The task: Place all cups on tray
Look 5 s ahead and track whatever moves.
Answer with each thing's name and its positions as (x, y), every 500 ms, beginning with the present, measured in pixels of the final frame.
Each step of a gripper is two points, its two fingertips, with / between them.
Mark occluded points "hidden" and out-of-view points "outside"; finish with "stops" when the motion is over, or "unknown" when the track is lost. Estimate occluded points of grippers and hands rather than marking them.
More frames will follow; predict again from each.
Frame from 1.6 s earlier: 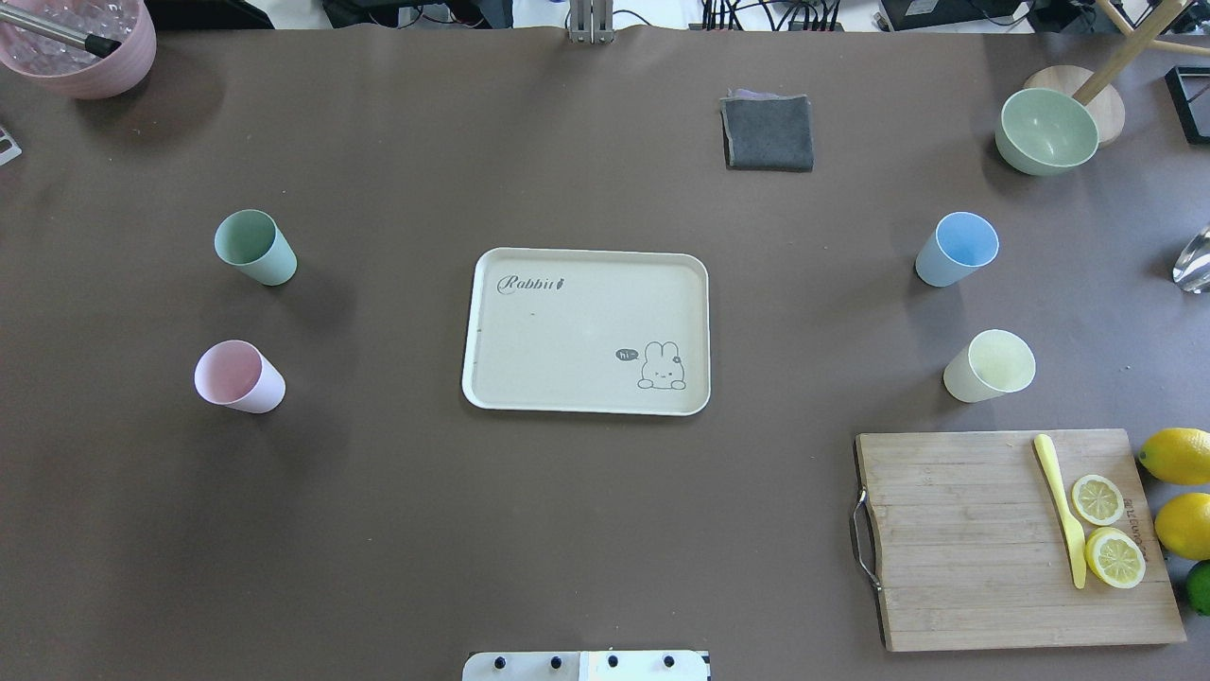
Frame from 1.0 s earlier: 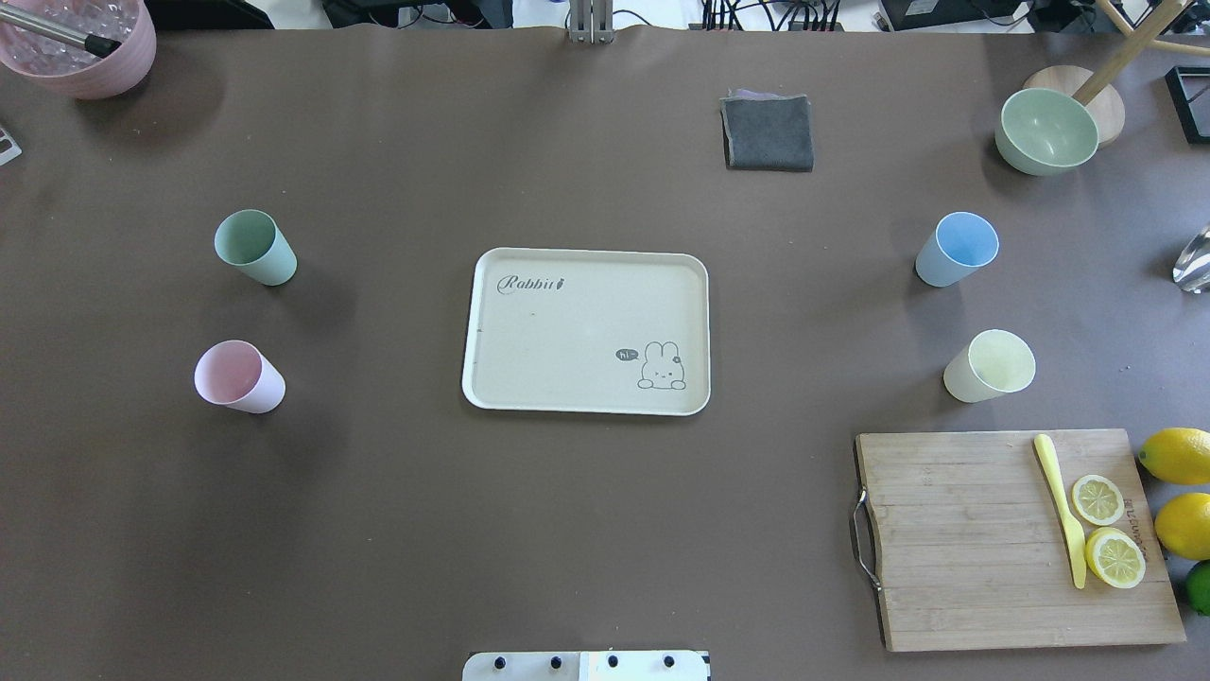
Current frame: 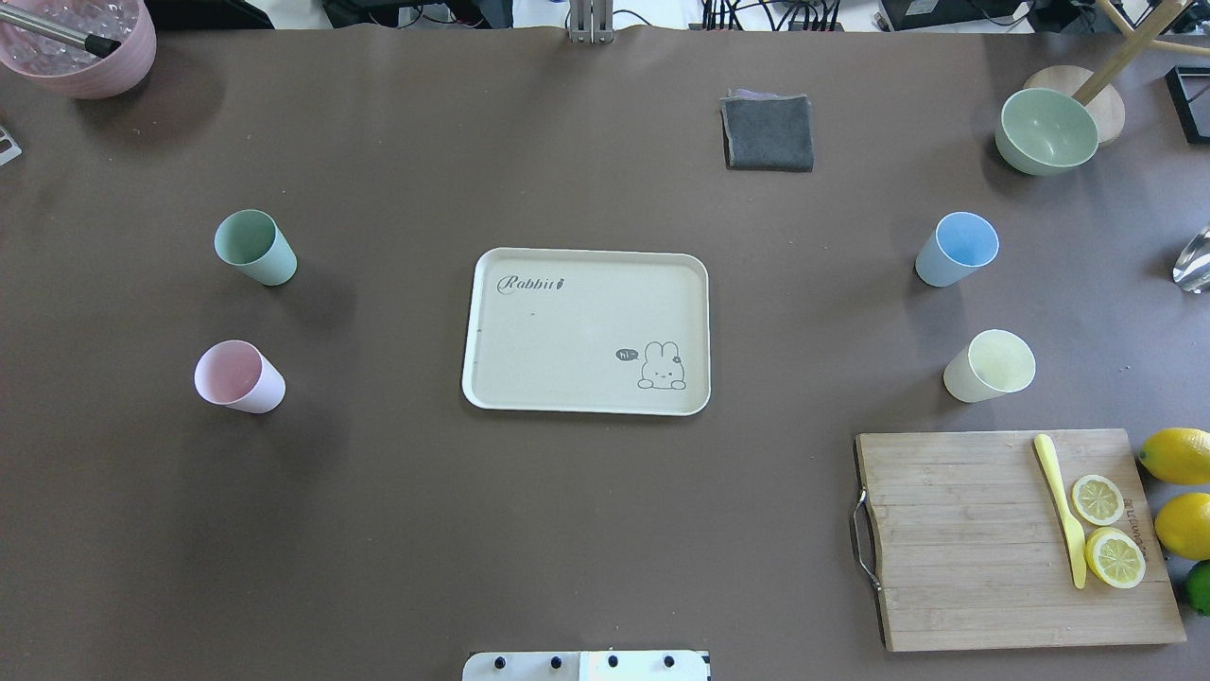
green cup: (255, 248) (255, 248) (255, 248) (255, 248) (255, 248) (259, 247) (311, 236) (363, 226) (437, 237) (492, 257) (497, 266)
robot's left gripper: outside outside outside (54, 194)/(117, 199) (168, 213)/(229, 221) (197, 229)/(241, 236) (234, 228)/(236, 229) (303, 208)/(305, 209) (410, 224)/(412, 224) (467, 252)/(469, 252) (465, 254)/(481, 254)
robot's right gripper: outside outside (1202, 201)/outside (1055, 216)/(1128, 204) (1042, 219)/(1115, 208) (1042, 220)/(1115, 209) (1043, 220)/(1116, 209) (1042, 220)/(1115, 209) (1035, 222)/(1109, 214) (1027, 227)/(1101, 221) (1027, 231)/(1100, 224)

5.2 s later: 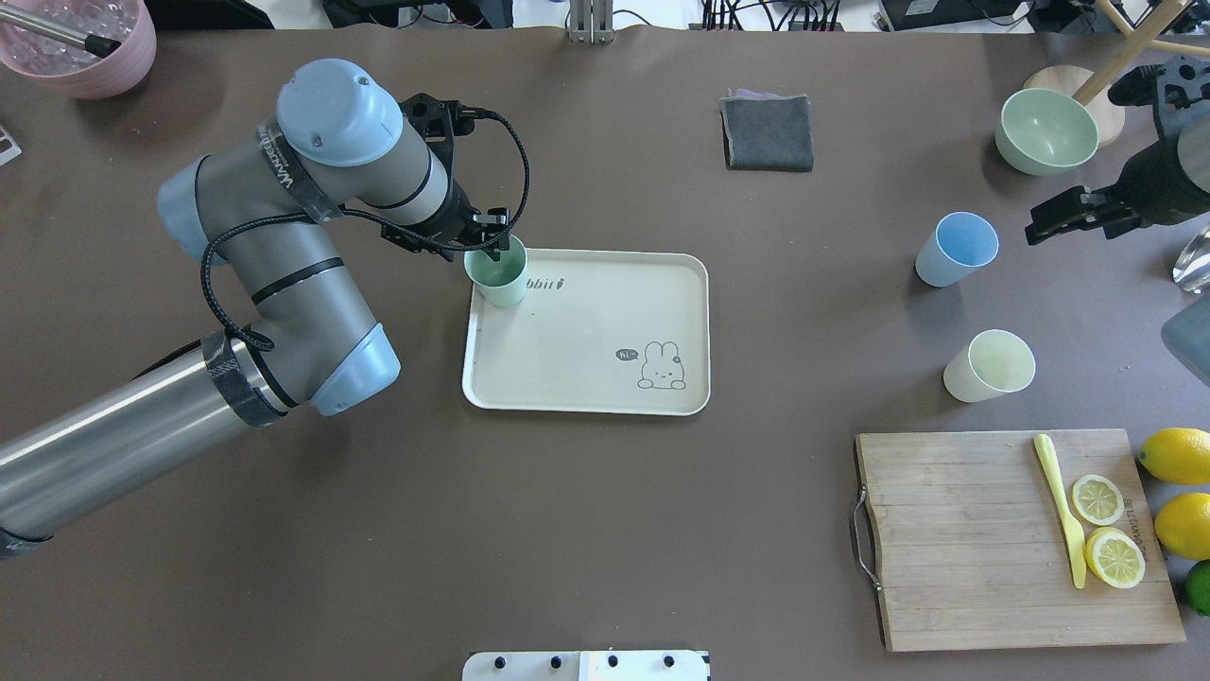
pale yellow cup: (989, 365) (989, 365) (989, 365) (989, 365) (975, 357) (893, 337) (789, 337) (703, 360) (669, 368) stops
robot's left gripper: (461, 253)/(487, 253) (412, 217)/(483, 216) (354, 177)/(426, 180) (349, 174)/(421, 178) (346, 175)/(418, 179) (305, 164)/(377, 170) (208, 165)/(278, 178) (193, 169)/(263, 183) (187, 174)/(258, 188) (139, 217)/(212, 230) (133, 313)/(207, 323)
robot's right gripper: (1031, 236)/(1104, 230) (1031, 268)/(1106, 265) (1019, 347)/(1093, 342) (1013, 367)/(1071, 360) (1004, 351)/(1008, 350) (931, 325)/(934, 326) (790, 333)/(793, 334) (708, 362)/(711, 363) (675, 351)/(711, 357) (695, 288)/(769, 301) (805, 199)/(884, 204)

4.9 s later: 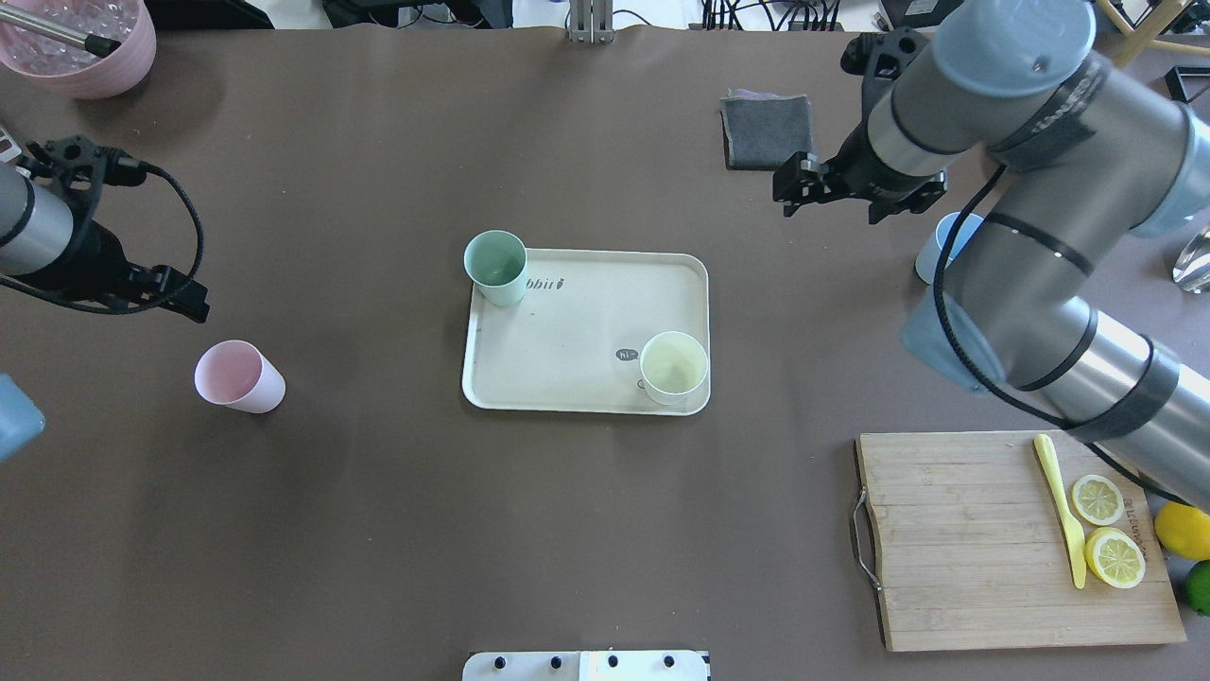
pink cup: (240, 376) (237, 377) (236, 379) (275, 374) (389, 357) (480, 353) stops
blue cup: (957, 250) (957, 250) (957, 250) (957, 250) (957, 250) (957, 250) (957, 250) (957, 250) (955, 249) (917, 226) (879, 204)
robot's left gripper: (127, 301)/(201, 312) (154, 361)/(219, 372) (196, 372)/(207, 374) (263, 360)/(265, 360) (390, 358)/(393, 358) (454, 345)/(456, 345) (456, 341)/(468, 341) (411, 308)/(484, 309) (360, 253)/(437, 255) (329, 230)/(406, 233) (258, 181)/(337, 187)
robot's right gripper: (789, 209)/(867, 216) (897, 155)/(977, 153) (943, 146)/(1022, 140) (975, 153)/(1054, 144) (983, 161)/(1057, 152) (984, 167)/(1056, 158) (982, 183)/(1052, 174) (980, 207)/(1047, 198) (973, 241)/(1024, 236) (967, 252)/(971, 252) (909, 214)/(912, 214)

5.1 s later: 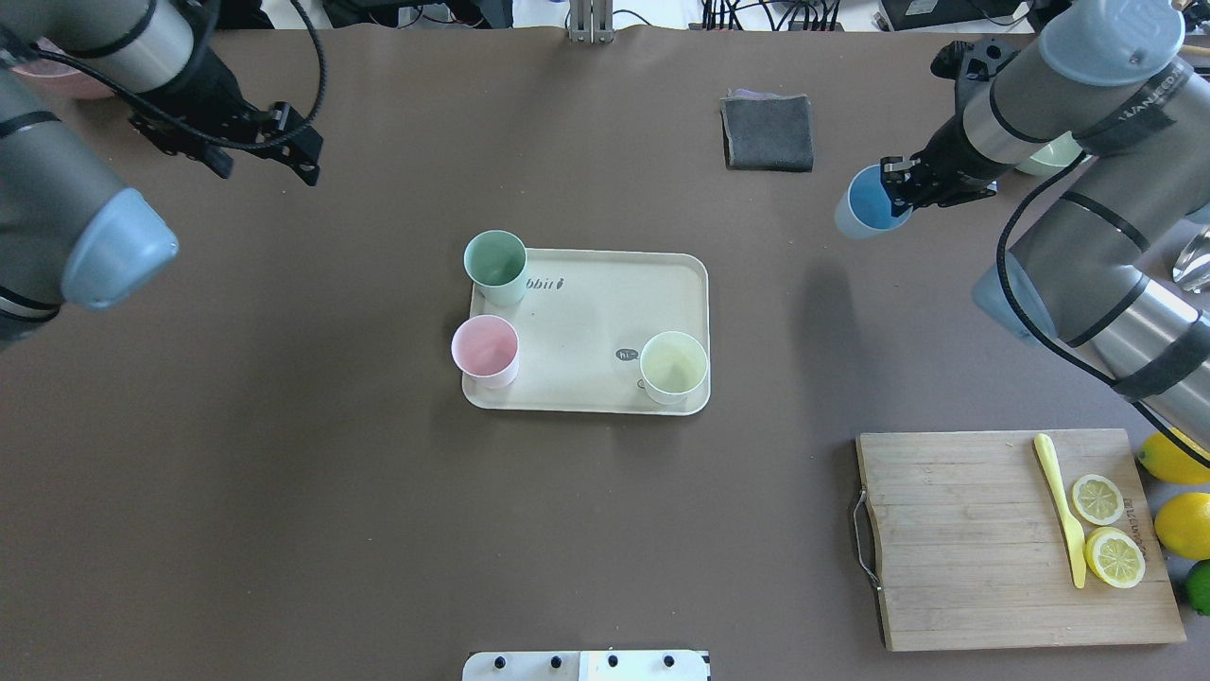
blue cup: (873, 200) (773, 233) (678, 265) stops
robot's left gripper: (233, 171)/(313, 179) (89, 139)/(168, 156) (66, 141)/(146, 160) (64, 144)/(143, 162) outside/(72, 151) outside outside outside outside stops
robot's right gripper: (895, 210)/(898, 211) (791, 237)/(794, 237) (704, 273)/(707, 273) (678, 248)/(720, 256) (761, 170)/(835, 178) (1011, 112)/(1088, 105) outside outside outside outside outside

